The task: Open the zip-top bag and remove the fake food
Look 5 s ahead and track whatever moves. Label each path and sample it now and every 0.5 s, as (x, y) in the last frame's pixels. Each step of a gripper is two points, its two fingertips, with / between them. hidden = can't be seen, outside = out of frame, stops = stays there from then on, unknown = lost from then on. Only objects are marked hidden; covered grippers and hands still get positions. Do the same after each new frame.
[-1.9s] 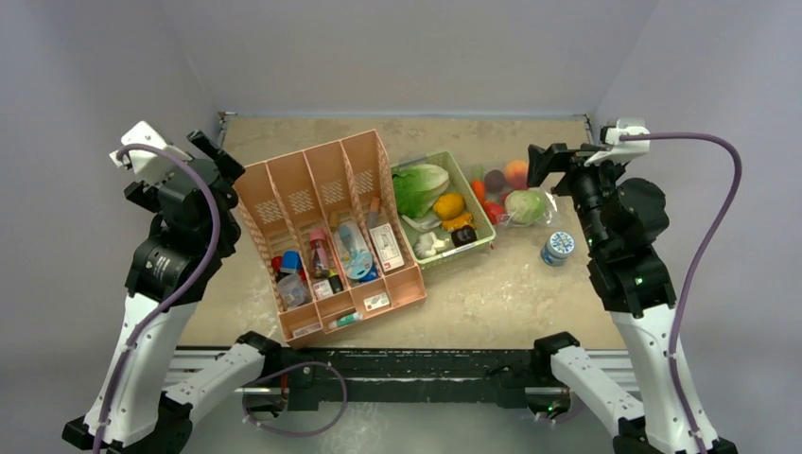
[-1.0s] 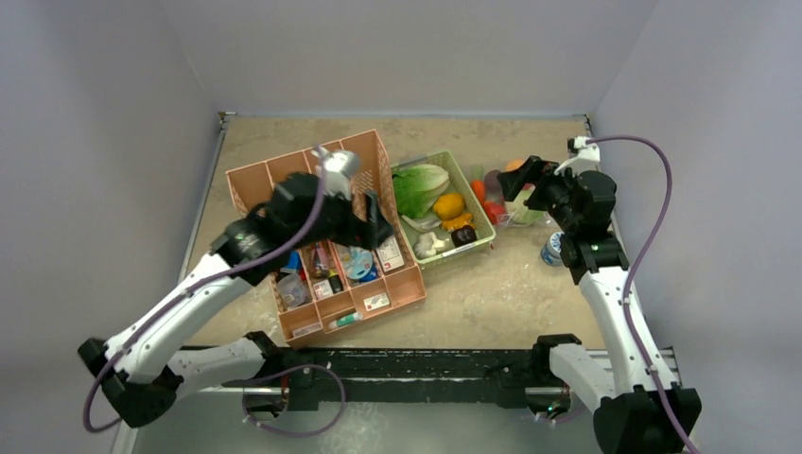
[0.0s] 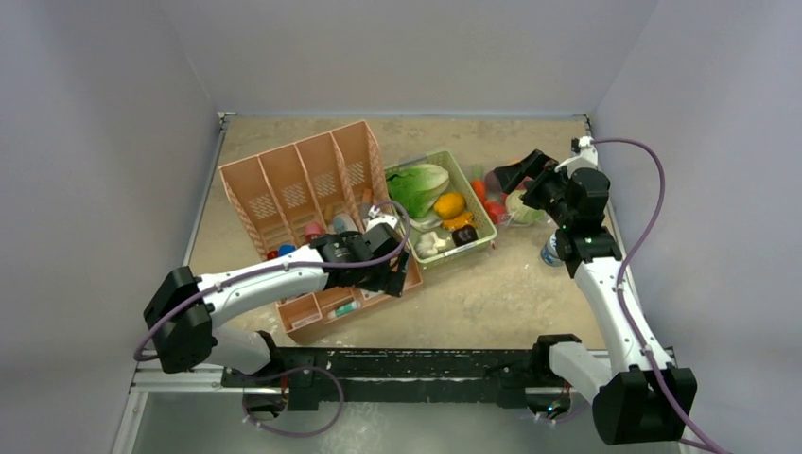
orange plastic desk organizer: (318, 226) (296, 204) (295, 203) (293, 193) (269, 169) (268, 168) (266, 167) (259, 154) (255, 144) stops
robot's left gripper: (359, 277)/(397, 286) (309, 242)/(348, 240) (321, 255)/(357, 249) (303, 264)/(339, 251) (272, 233)/(305, 215) (320, 251)/(350, 236) (278, 263)/(309, 243) (249, 250)/(279, 228) (238, 232)/(267, 211) (231, 219)/(259, 195) (287, 239)/(316, 219)
robot's right gripper: (498, 169)/(525, 180) (498, 171)/(524, 183) (497, 172)/(523, 185) (491, 177)/(516, 192) (492, 179)/(518, 192) (489, 183)/(514, 197) (489, 185)/(514, 199) (490, 189)/(516, 204) stops

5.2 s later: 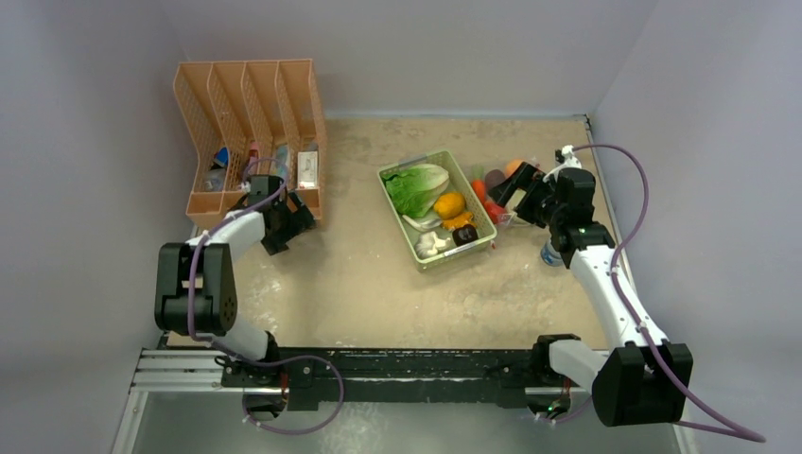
green basket of fake vegetables: (436, 208) (436, 208) (436, 208) (419, 209) (403, 209) (386, 209) (373, 208) stops
robot's left gripper: (286, 246)/(313, 225) (263, 219)/(291, 199) (267, 228)/(294, 208) (295, 220)/(322, 203) (310, 233)/(336, 217) (304, 236)/(331, 219) (298, 236)/(326, 220) (296, 230)/(325, 214) (300, 218)/(331, 206) (317, 219)/(348, 211) (342, 225)/(374, 220)
robot's right gripper: (491, 191)/(518, 205) (482, 195)/(508, 206) (481, 199)/(507, 209) (474, 199)/(500, 206) (429, 215)/(453, 218) (398, 204)/(419, 209) (423, 184)/(453, 187) (458, 200)/(483, 199) (455, 195)/(472, 191) (468, 197)/(472, 196) (473, 194)/(473, 194)

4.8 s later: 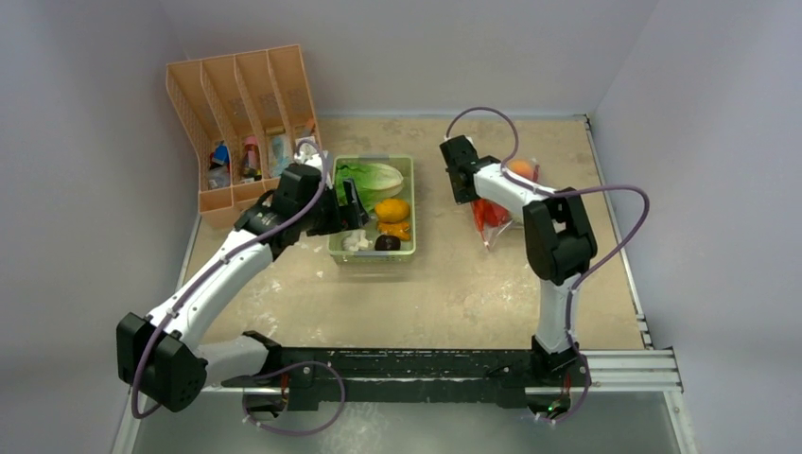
clear zip-top bag of fake food: (505, 198) (495, 197) (464, 201) (451, 236) (447, 255) (435, 265) (433, 264) (426, 262) (405, 261) (400, 263) (397, 262)
robot's left gripper: (337, 224)/(369, 218) (355, 213)/(386, 208) (364, 169)/(395, 171) (396, 177)/(415, 203) (417, 192)/(431, 225) (430, 222)/(439, 250) (429, 233)/(430, 235) (396, 234)/(397, 235) (377, 233)/(378, 235) (374, 231)/(375, 233) (370, 229)/(371, 230)
robot's right gripper: (472, 198)/(472, 198) (474, 165)/(474, 165) (492, 170)/(492, 170) (479, 205)/(479, 205) (461, 223)/(461, 223) (450, 231)/(450, 231) (447, 232)/(447, 229) (478, 211)/(491, 194) (469, 216)/(478, 201) (463, 241)/(467, 220) (464, 236)/(471, 212)

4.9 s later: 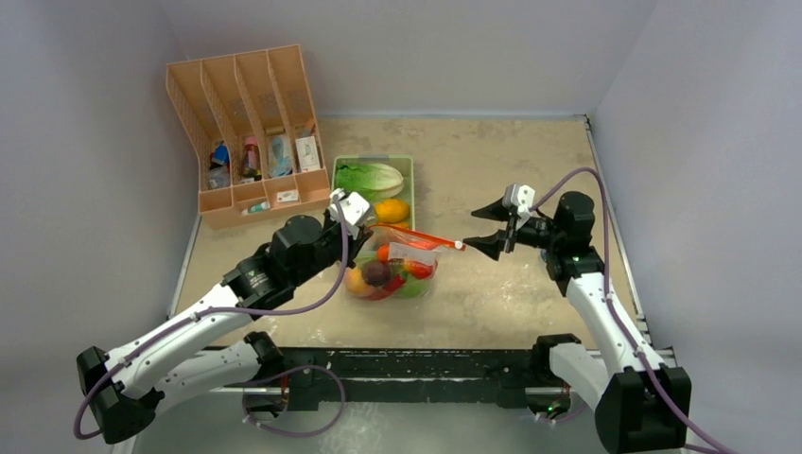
robot's left gripper: (370, 229)/(372, 230) (369, 229)/(370, 230) (369, 229)/(371, 230) (369, 229)/(371, 230) (368, 228)/(370, 229) (364, 229)/(366, 230) (363, 229)/(365, 231) (372, 204)/(395, 227) (437, 224)/(449, 249) (447, 232)/(451, 248) (449, 232)/(451, 249)
robot's right gripper: (463, 238)/(470, 214) (464, 235)/(471, 210) (450, 261)/(452, 236) (439, 252)/(443, 237) (441, 243)/(443, 239) (440, 243)/(440, 241) (441, 242)/(441, 242) (442, 231)/(442, 231) (442, 235)/(442, 235) (443, 238)/(443, 238) (444, 241)/(444, 241)

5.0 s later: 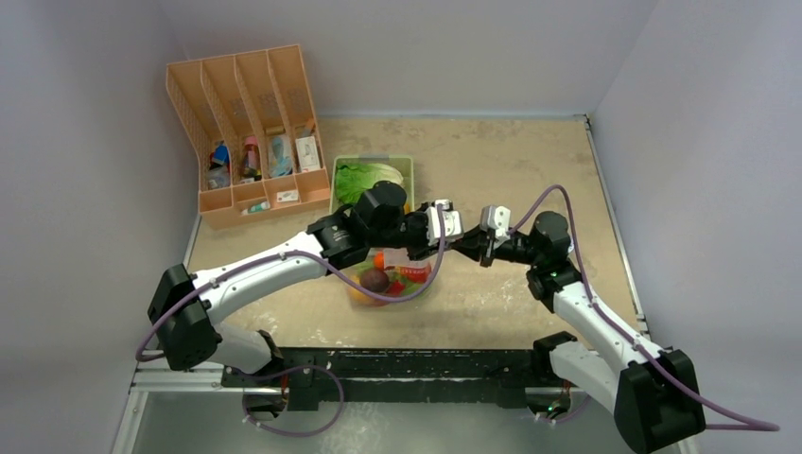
clear zip-top bag of fake food: (392, 268) (391, 270) (393, 270) (389, 271) (386, 273) (387, 273) (394, 271) (411, 257) (427, 246) (456, 214) (464, 177)
robot's left gripper: (450, 232)/(452, 247) (454, 238)/(454, 241) (432, 234)/(433, 237) (411, 238)/(412, 241) (413, 242)/(414, 245) (406, 237)/(408, 240) (384, 243)/(385, 246) (359, 247)/(361, 250) (360, 245)/(363, 250) (363, 210)/(389, 230) (374, 192)/(408, 195)
robot's right gripper: (444, 241)/(444, 241) (444, 241)/(444, 241) (445, 235)/(445, 235) (441, 241)/(443, 229) (432, 245)/(431, 226) (419, 240)/(419, 240) (428, 230)/(428, 230) (448, 211)/(448, 211) (459, 203)/(459, 203) (484, 175)/(484, 175) (482, 183)/(482, 183)

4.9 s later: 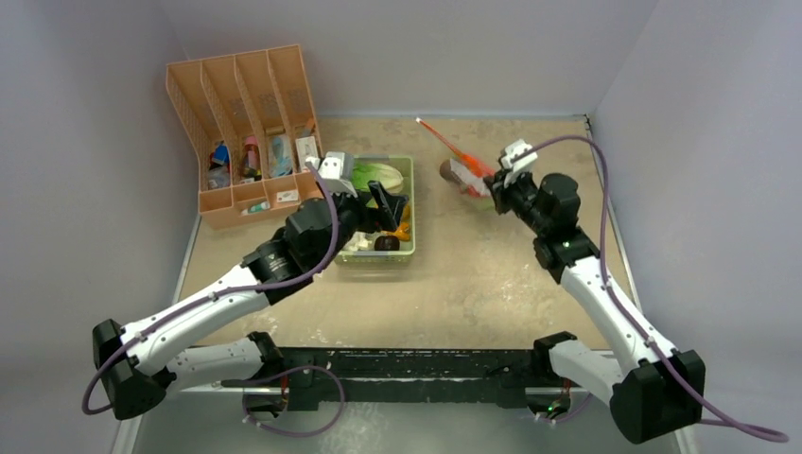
clear zip-top bag of fake food: (466, 173) (450, 202) (446, 213) (443, 225) stops
robot's left gripper: (372, 192)/(406, 196) (406, 210)/(432, 196) (413, 207)/(433, 192) (397, 214)/(416, 200) (349, 217)/(371, 198) (315, 222)/(336, 200) (301, 222)/(321, 199) (297, 223)/(318, 199) (301, 224)/(322, 201) stops
robot's right gripper: (484, 177)/(484, 177) (464, 219)/(464, 219) (455, 224)/(458, 222) (433, 223)/(443, 213) (424, 212)/(452, 204) (425, 207)/(443, 208) (390, 225)/(407, 219) (400, 237)/(414, 231) (402, 234)/(415, 228) (408, 231)/(416, 228) (414, 230)/(416, 229)

